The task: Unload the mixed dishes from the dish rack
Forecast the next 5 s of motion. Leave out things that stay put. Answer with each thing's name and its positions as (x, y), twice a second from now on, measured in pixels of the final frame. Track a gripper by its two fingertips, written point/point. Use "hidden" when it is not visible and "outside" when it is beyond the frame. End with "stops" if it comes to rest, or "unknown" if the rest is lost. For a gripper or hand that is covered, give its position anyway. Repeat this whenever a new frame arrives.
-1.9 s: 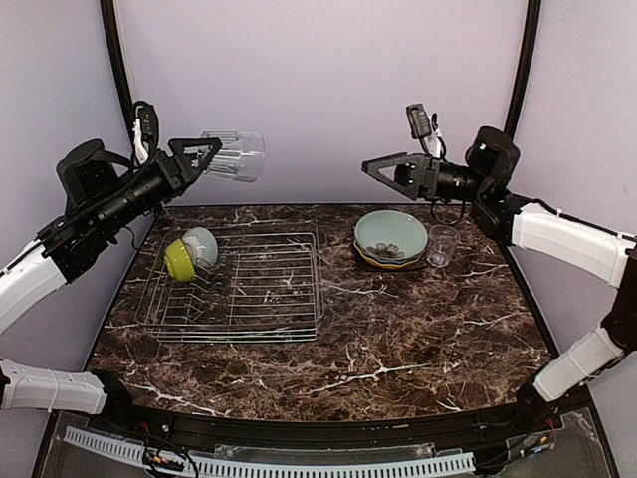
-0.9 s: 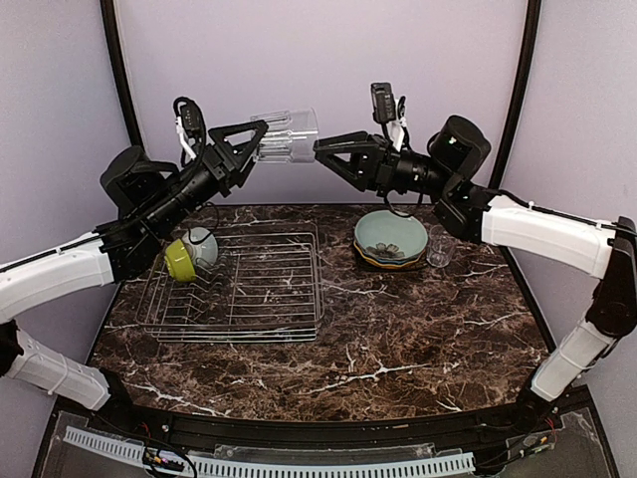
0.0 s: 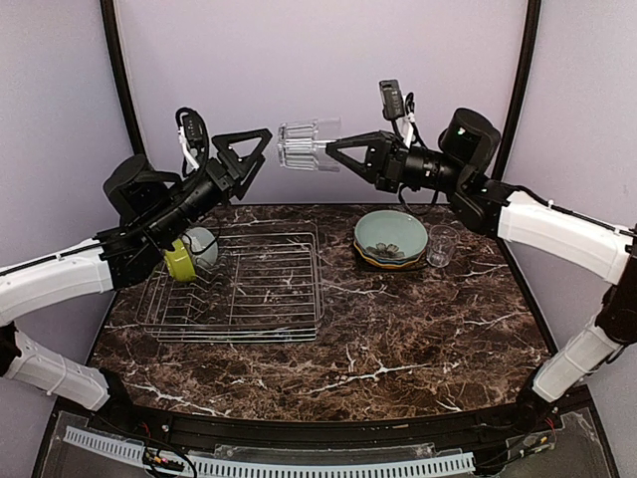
clear faceted glass: (310, 145) (407, 168) (482, 208) (492, 235) (486, 240) (475, 243) stops
robot's left gripper: (263, 157)/(269, 134) (240, 170)/(259, 152) (240, 180)/(263, 165) (237, 179)/(261, 164) (237, 179)/(260, 164) (233, 179)/(257, 163) (232, 181)/(257, 165) (184, 202)/(219, 184) (150, 229)/(188, 209) (155, 255)/(188, 235) (160, 270)/(190, 251)
robot's right gripper: (329, 147)/(329, 147) (414, 152)/(415, 152) (480, 203)/(482, 203) (484, 228)/(485, 228) (478, 233)/(479, 233) (462, 239)/(464, 239) (462, 238)/(470, 237) (460, 216)/(486, 212) (458, 188)/(490, 189) (461, 176)/(491, 181) (460, 178)/(488, 183)

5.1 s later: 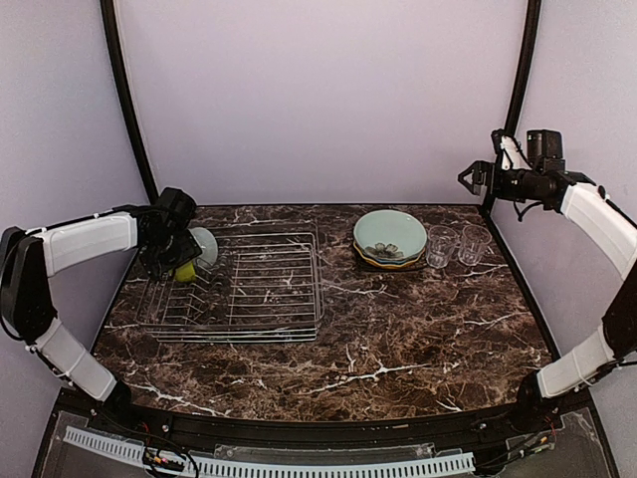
lime green bowl: (180, 261) (180, 262) (178, 265) (178, 273) (179, 275) (180, 275) (179, 271) (178, 268) (179, 255) (180, 256) (179, 262)
robot's left gripper: (161, 272)/(189, 253) (167, 271)/(186, 259) (160, 266)/(177, 257) (151, 261)/(176, 252) (158, 273)/(187, 260) (161, 279)/(190, 264) (167, 273)/(189, 261) (165, 273)/(182, 264) (163, 257)/(180, 253) (158, 243)/(171, 242) (154, 243)/(174, 242)

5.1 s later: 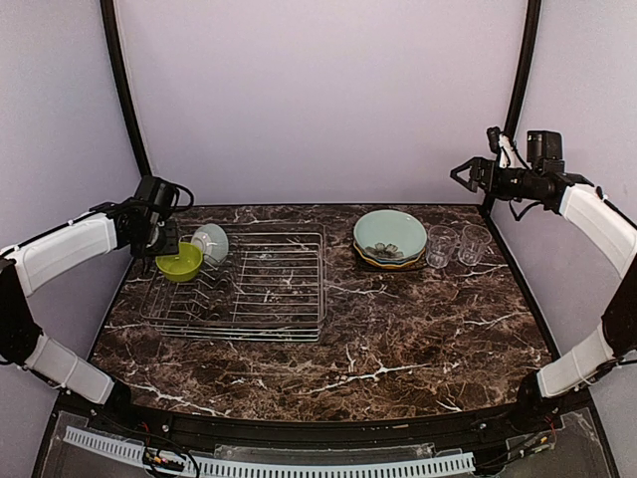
lime green bowl: (179, 262) (180, 262) (178, 255) (185, 243) (238, 239) (286, 254) (301, 254) (314, 256) (326, 260) (372, 272) (405, 295)
robot's left gripper: (150, 245)/(171, 243) (150, 261)/(164, 259) (158, 259)/(160, 259) (155, 241)/(157, 240) (217, 236)/(219, 236) (263, 250)/(266, 250) (286, 250)/(289, 250) (289, 253)/(292, 253) (282, 247)/(309, 244) (248, 232)/(290, 228) (205, 241)/(241, 233)
robot's right gripper: (452, 174)/(476, 181) (452, 177)/(476, 185) (452, 177)/(475, 185) (436, 179)/(459, 186) (358, 213)/(380, 210) (327, 234)/(349, 228) (325, 243)/(341, 238) (331, 250)/(334, 249) (339, 251)/(341, 251) (391, 266)/(392, 266) (421, 287)/(423, 287)

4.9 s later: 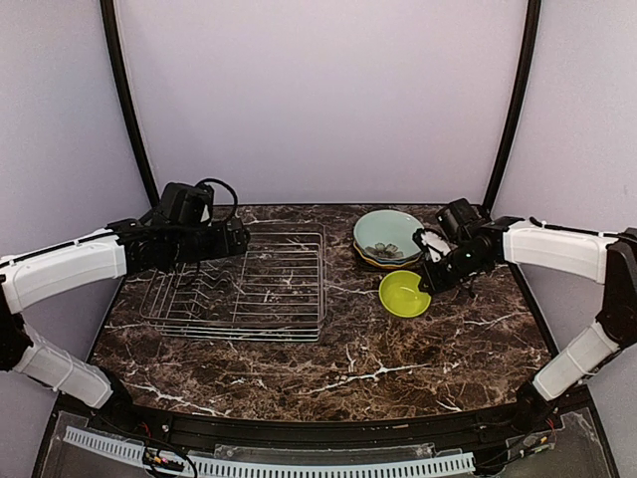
pale blue ceramic bowl: hidden (210, 244) (210, 244) (210, 244) (210, 244) (210, 243) (209, 240) (207, 233) (215, 221) (251, 220) (273, 220)
robot's left gripper: (212, 243)/(249, 235) (170, 243)/(202, 229) (172, 257)/(197, 242) (183, 262)/(205, 248) (189, 256)/(207, 243) (194, 250)/(206, 241) (193, 249)/(205, 239) (188, 237)/(200, 228) (191, 225)/(201, 216) (233, 225)/(241, 220) (253, 227)/(260, 223)
robot's right gripper: (421, 287)/(422, 287) (421, 294)/(422, 293) (418, 295)/(426, 293) (411, 291)/(437, 284) (411, 279)/(439, 271) (411, 280)/(439, 271) (408, 270)/(436, 263) (405, 265)/(433, 258) (393, 247)/(415, 242) (350, 213)/(357, 210) (312, 210)/(314, 209)

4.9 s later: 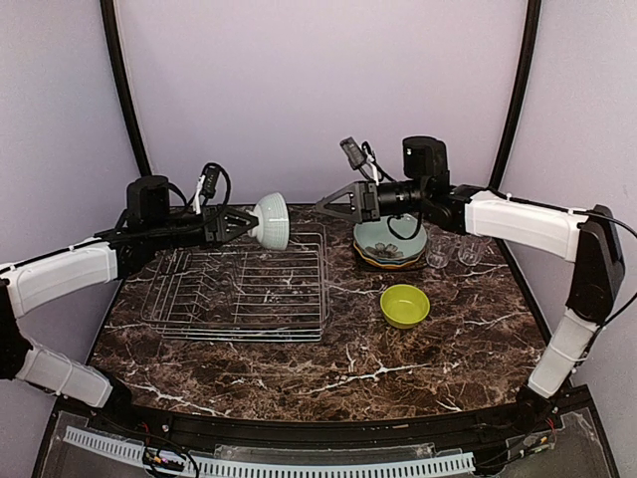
pale blue ceramic bowl: (271, 221) (281, 216) (289, 214) (289, 213) (324, 212) (380, 232) (413, 266) (417, 293) (410, 295) (411, 300) (408, 302)
robot's left gripper: (250, 226)/(257, 222) (261, 221)/(267, 216) (269, 219)/(274, 214) (269, 215)/(275, 211) (261, 216)/(274, 209) (252, 221)/(270, 214) (250, 220)/(268, 213) (246, 221)/(266, 213) (241, 218)/(261, 210) stops
robot's right gripper: (317, 209)/(319, 208) (302, 211)/(301, 212) (297, 214)/(296, 215) (297, 211)/(297, 212) (326, 215)/(326, 215) (379, 242)/(379, 241) (408, 280)/(409, 280) (406, 305)/(407, 304) (398, 306)/(399, 305) (399, 313)/(400, 311) (395, 318)/(400, 310)

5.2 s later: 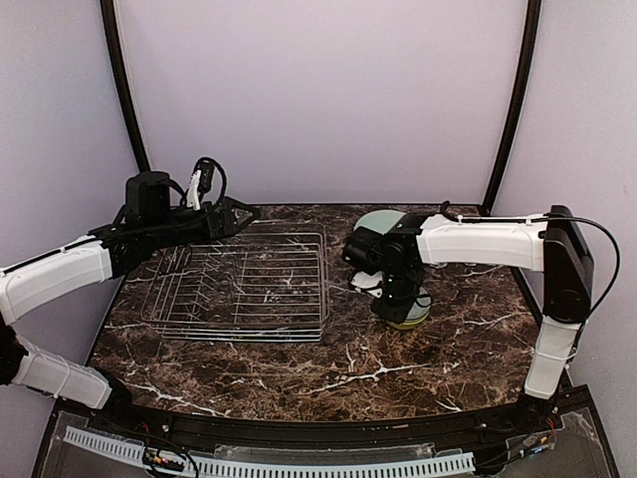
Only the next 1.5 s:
robot's left gripper: (237, 221)/(258, 213) (232, 224)/(255, 215) (197, 212)/(225, 200) (182, 242)/(217, 237)
robot's right gripper: (393, 319)/(400, 307) (383, 315)/(402, 285) (377, 262)/(408, 233) (418, 253)/(445, 247)

